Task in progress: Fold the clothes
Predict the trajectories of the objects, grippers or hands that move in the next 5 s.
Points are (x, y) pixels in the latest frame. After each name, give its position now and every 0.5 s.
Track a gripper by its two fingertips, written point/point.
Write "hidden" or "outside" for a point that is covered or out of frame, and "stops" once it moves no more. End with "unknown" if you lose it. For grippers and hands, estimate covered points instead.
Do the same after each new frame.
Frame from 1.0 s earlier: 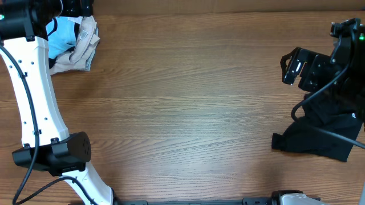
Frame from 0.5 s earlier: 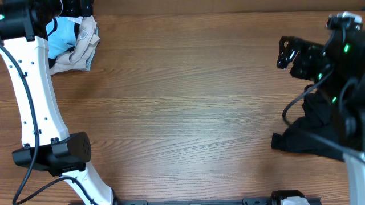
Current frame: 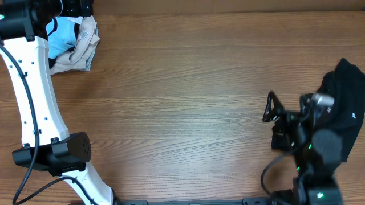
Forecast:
robot's left gripper: outside outside outside outside (74, 39)/(105, 39) (96, 116)/(126, 118) (101, 117)/(131, 121) stops
robot's right gripper: (270, 94)/(300, 98) (263, 114)/(289, 117) stops

